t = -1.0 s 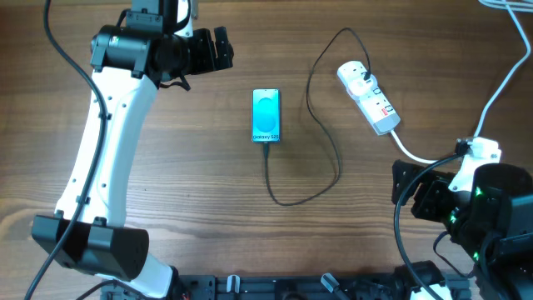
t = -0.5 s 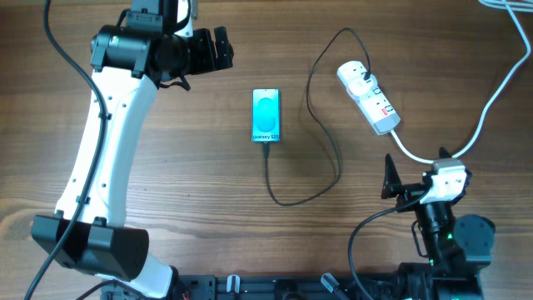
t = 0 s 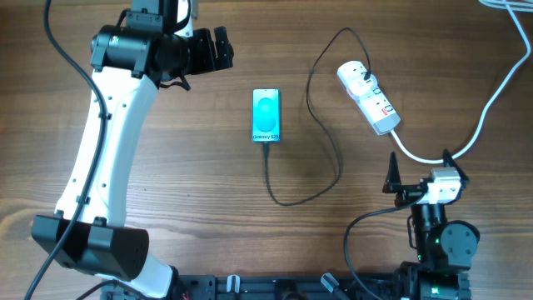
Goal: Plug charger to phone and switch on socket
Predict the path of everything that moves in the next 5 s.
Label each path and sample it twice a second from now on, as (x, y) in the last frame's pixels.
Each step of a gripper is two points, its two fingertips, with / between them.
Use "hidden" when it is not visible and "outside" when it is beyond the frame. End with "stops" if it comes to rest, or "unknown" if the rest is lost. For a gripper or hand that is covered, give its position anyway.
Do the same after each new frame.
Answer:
robot's left gripper: (188, 62)/(231, 53) (188, 62)/(231, 53) (184, 67)/(228, 59) (163, 136)/(205, 129) (155, 164)/(196, 162) (145, 159)/(187, 157) (135, 160)/(181, 159) (128, 162)/(173, 157) stops

